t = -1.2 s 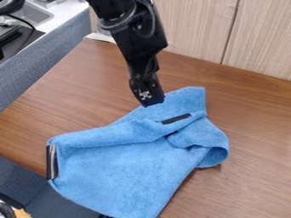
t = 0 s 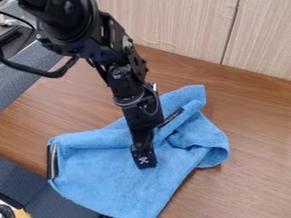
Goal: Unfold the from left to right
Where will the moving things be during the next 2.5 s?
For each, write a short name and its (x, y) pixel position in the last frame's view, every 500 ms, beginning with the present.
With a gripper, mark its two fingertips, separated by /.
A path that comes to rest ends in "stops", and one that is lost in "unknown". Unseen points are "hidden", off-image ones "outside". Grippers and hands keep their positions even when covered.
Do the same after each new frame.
blue microfiber cloth: (141, 154) (150, 150) (173, 135) (184, 122) stops
black robot gripper: (148, 167)/(151, 156) (159, 162)/(161, 151) (182, 145)/(183, 135) (196, 128)/(196, 118) (197, 120)/(197, 111) (201, 99)/(201, 91)

